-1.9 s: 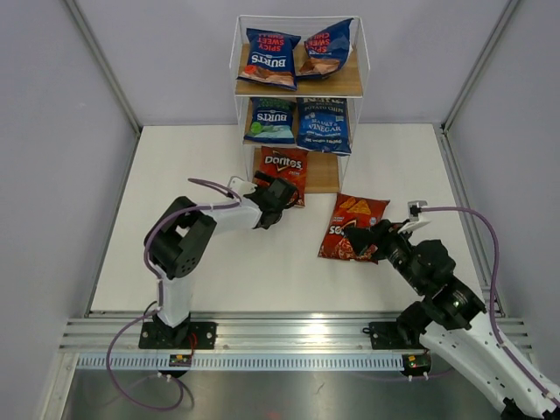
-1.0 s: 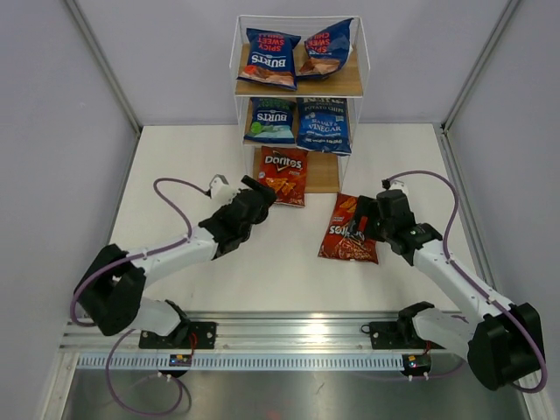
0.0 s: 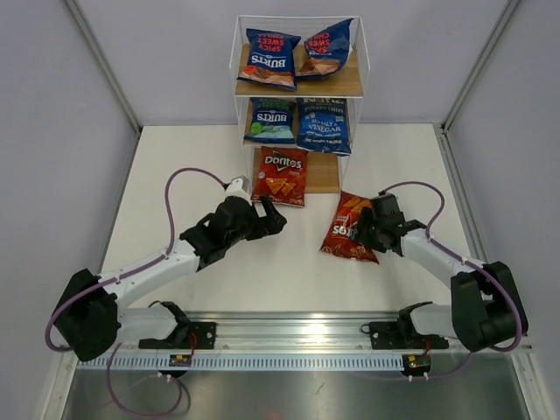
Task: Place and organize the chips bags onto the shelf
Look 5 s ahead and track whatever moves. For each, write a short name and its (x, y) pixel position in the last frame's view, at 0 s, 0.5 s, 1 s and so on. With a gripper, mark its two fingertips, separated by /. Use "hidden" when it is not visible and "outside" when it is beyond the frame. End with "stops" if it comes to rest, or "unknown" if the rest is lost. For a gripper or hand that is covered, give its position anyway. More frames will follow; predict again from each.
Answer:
red Doritos bag: (353, 227) (355, 226) (357, 222) (362, 213) (364, 208) (363, 207) (360, 213) (359, 217) (353, 220) (336, 226) (313, 226)
robot's left gripper: (260, 225)/(285, 220) (268, 232)/(292, 227) (309, 238)/(327, 234) (330, 229)/(346, 226) (345, 223)/(360, 224) (346, 222)/(361, 224) (337, 219)/(351, 220) (339, 214)/(353, 213) (345, 214)/(350, 214) (327, 223)/(330, 223) (305, 221)/(309, 220)
robot's right gripper: (352, 238)/(368, 244) (359, 236)/(359, 236) (358, 231)/(358, 231) (364, 220)/(364, 220) (361, 218)/(361, 218) (360, 217)/(360, 217) (358, 221)/(358, 221) (354, 223)/(354, 223) (353, 224)/(353, 224) (358, 225)/(371, 229) (371, 227)/(387, 230)

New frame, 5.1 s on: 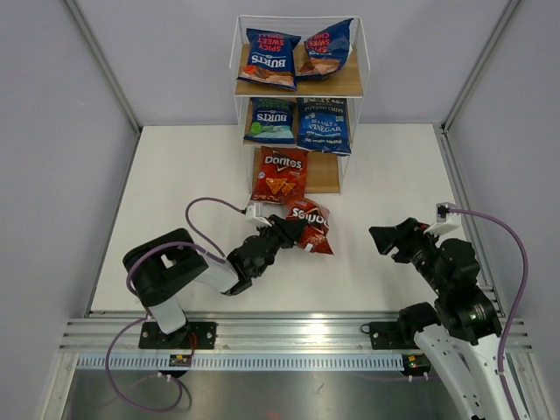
red Doritos bag: (308, 225) (306, 207) (307, 190) (313, 181) (316, 174) stops
robot's left gripper: (301, 219)/(306, 219) (301, 203)/(306, 202) (301, 180)/(305, 179) (308, 177)/(313, 176) (308, 165)/(313, 164) (311, 158)/(317, 157) (309, 153)/(315, 150) (306, 157)/(313, 153) (297, 169)/(314, 160) (288, 187)/(309, 171) (283, 188)/(305, 172)
robot's right gripper: (372, 228)/(388, 231) (376, 227)/(395, 231) (374, 226)/(394, 229) (372, 224)/(391, 227) (369, 219)/(387, 220) (366, 217)/(384, 217) stops

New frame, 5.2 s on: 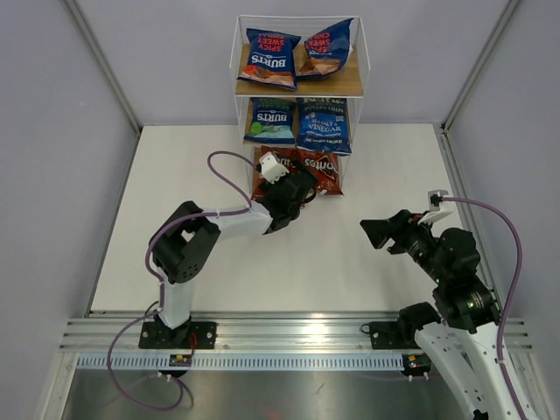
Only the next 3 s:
robot's left gripper: (286, 186)/(308, 170) (279, 201)/(301, 185) (274, 209)/(297, 194) (267, 204)/(296, 196) (187, 208)/(221, 202) (137, 225)/(173, 216) (142, 221)/(176, 213)
robot's right gripper: (362, 221)/(380, 221) (364, 222)/(381, 222) (366, 222)/(383, 222) (365, 217)/(392, 221) (391, 207)/(425, 211) (428, 229)/(468, 233) (428, 231)/(467, 236)

